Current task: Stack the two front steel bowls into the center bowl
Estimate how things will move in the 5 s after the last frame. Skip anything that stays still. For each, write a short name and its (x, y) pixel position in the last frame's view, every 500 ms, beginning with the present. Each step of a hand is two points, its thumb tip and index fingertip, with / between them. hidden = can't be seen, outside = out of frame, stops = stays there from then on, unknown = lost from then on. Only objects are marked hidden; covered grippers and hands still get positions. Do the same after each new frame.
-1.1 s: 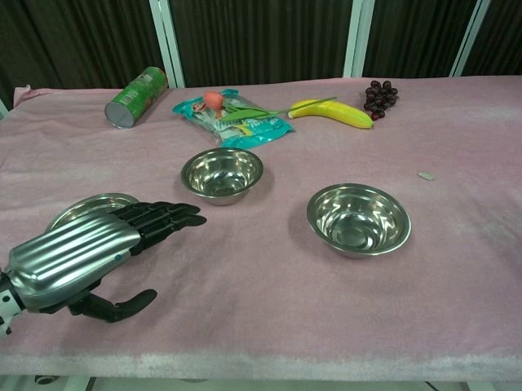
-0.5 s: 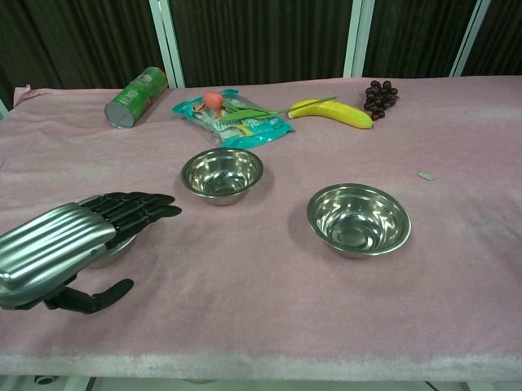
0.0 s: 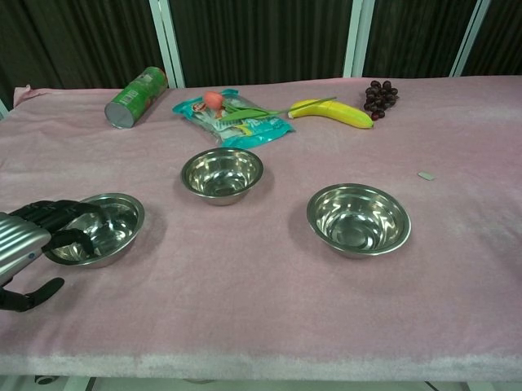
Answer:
steel bowl: (93, 231) (120, 205) (163, 160) (208, 159) (222, 175) stops
steel bowl: (358, 220) (358, 220) (358, 220) (358, 220) (358, 220) (358, 220) (366, 215) (376, 188) (320, 124) (223, 146) (224, 171)
left robot hand: (61, 281)/(91, 251) (92, 229)/(97, 220) (145, 181)/(148, 173) (184, 181)/(190, 160) (170, 200)/(186, 146) outside outside outside outside outside outside
right robot hand: outside outside outside outside outside (483, 262)/(423, 179) (406, 250)/(373, 202) (366, 213)/(362, 188) (308, 147)/(307, 122) (212, 170)/(205, 146) (251, 189)/(226, 144)

